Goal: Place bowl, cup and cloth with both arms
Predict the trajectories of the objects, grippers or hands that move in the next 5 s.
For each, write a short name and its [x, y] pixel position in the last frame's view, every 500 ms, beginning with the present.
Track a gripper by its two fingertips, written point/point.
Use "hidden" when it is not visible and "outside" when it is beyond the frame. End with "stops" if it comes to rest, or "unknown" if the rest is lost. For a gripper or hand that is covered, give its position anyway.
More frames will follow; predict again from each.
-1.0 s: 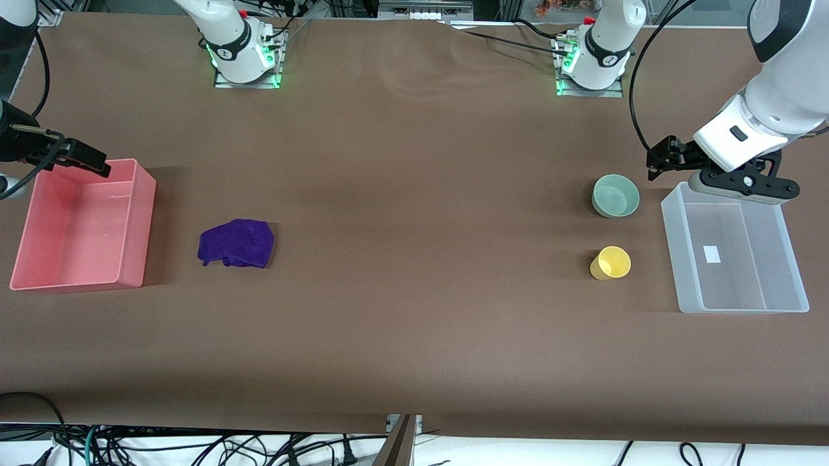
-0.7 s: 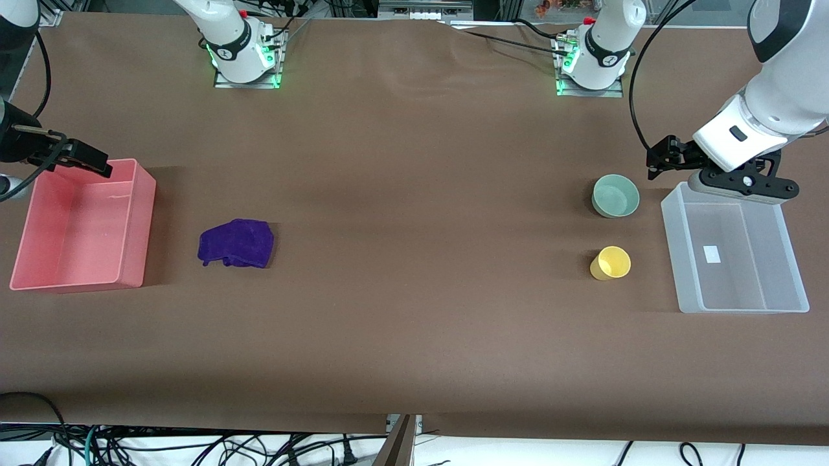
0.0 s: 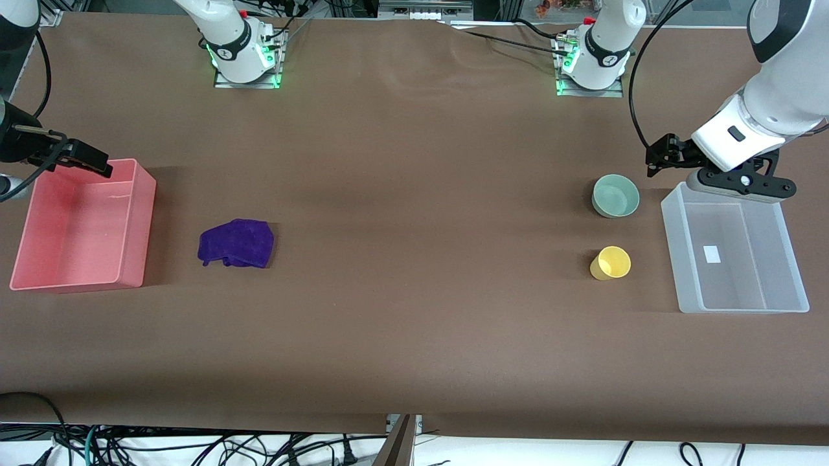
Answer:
purple cloth: [237, 243] [237, 243] [237, 243] [237, 243] [237, 243] [237, 243] [237, 243] [231, 242] [203, 237] [125, 205] [69, 186]
green bowl: [615, 195] [615, 195] [615, 195] [615, 195] [615, 195] hidden hidden [623, 198] [688, 196] [720, 223] [724, 232]
robot's left gripper: [651, 172]/[701, 180] [650, 165]/[699, 173] [650, 165]/[699, 173] [638, 158]/[682, 173] [611, 185]/[637, 212] [603, 195]/[615, 225] [603, 210]/[606, 223] [614, 219]/[614, 220] [690, 215]/[690, 217] [733, 248]/[733, 249] [736, 252]/[738, 254]
robot's right gripper: [56, 167]/[108, 172] [59, 169]/[110, 174] [92, 188]/[140, 191] [144, 224]/[188, 224] [190, 233]/[228, 231] [210, 247]/[245, 245] [222, 257]/[253, 256] [236, 258]/[243, 258] [202, 255]/[205, 255] [94, 214]/[98, 213] [38, 194]/[41, 193]

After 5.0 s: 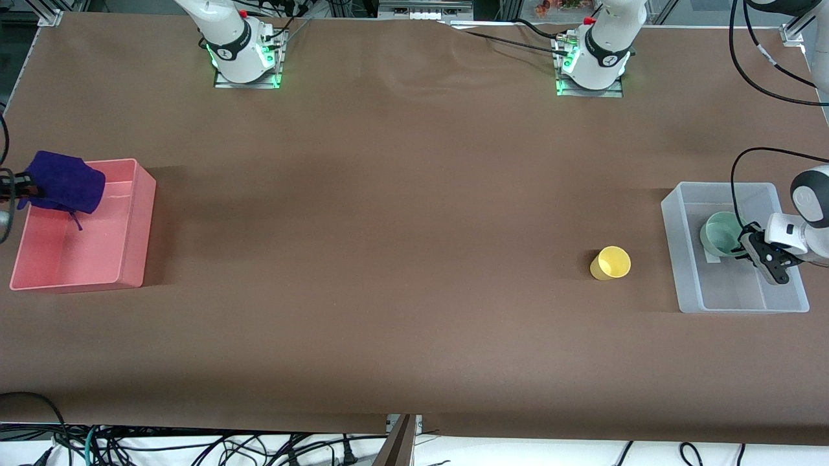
purple cloth: [64, 184] [95, 204] [100, 208] stops
yellow cup: [610, 263] [610, 263] [610, 263] [610, 263] [609, 262] [654, 250] [728, 230] [730, 220] stops
robot's left gripper: [736, 251]/[739, 256] [738, 243]/[759, 270] [667, 242]/[700, 264] [613, 258]/[643, 271] [619, 267]/[624, 269] [632, 264]/[633, 265] [743, 239]/[745, 240] [745, 228]/[747, 228] [741, 226]/[756, 235] [739, 200]/[778, 224] [677, 176]/[726, 193]
robot's right gripper: [41, 196]/[44, 195] [76, 213]/[79, 212] [92, 219]/[95, 218] [65, 224]/[91, 214] [53, 215]/[96, 205] [82, 185]/[132, 179] [27, 186]/[82, 186] [29, 168]/[85, 167] [28, 158]/[82, 159] [32, 159]/[85, 160] [35, 160]/[89, 160]

